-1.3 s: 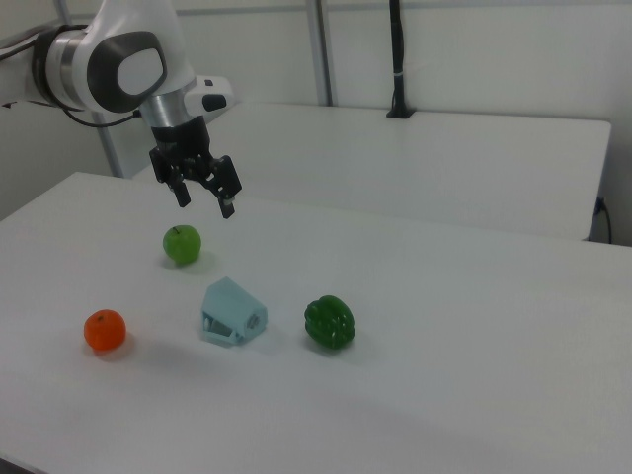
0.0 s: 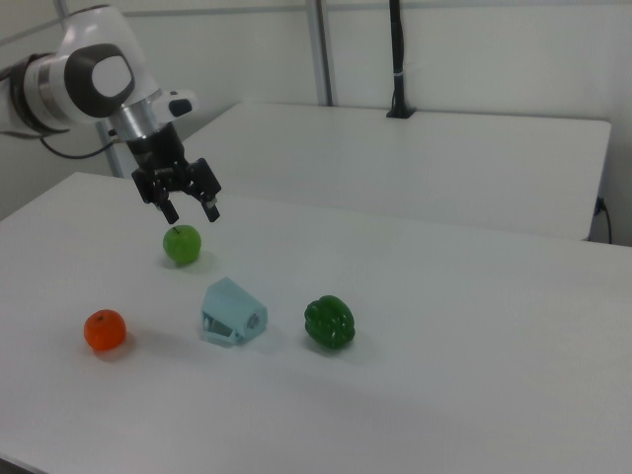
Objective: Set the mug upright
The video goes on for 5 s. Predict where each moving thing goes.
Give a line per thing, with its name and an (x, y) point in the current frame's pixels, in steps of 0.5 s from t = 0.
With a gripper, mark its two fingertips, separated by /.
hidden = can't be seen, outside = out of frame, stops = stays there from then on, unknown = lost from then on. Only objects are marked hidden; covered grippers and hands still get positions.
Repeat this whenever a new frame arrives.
light blue mug: (233, 311) (233, 311) (234, 313) (234, 315) (232, 316) (222, 310) (224, 287) (227, 264) (230, 252) (235, 257) (240, 262)
gripper: (200, 223)/(162, 226) (201, 246)/(172, 261) (218, 272)/(191, 290) (228, 283)/(205, 301) (232, 293)/(223, 300) (231, 290)/(227, 294) (229, 260)/(225, 263) (235, 233)/(231, 234) (234, 232)/(230, 231) (241, 237)/(238, 235) (243, 248)/(240, 246)

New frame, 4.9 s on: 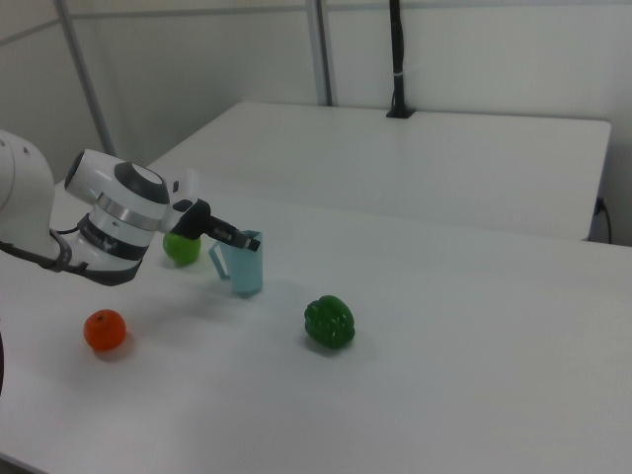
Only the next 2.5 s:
gripper: (243, 248)/(240, 247) (247, 254)/(234, 245) (252, 246)/(232, 227) (246, 238)/(223, 219) (234, 229)/(198, 221) (250, 214)/(210, 203)

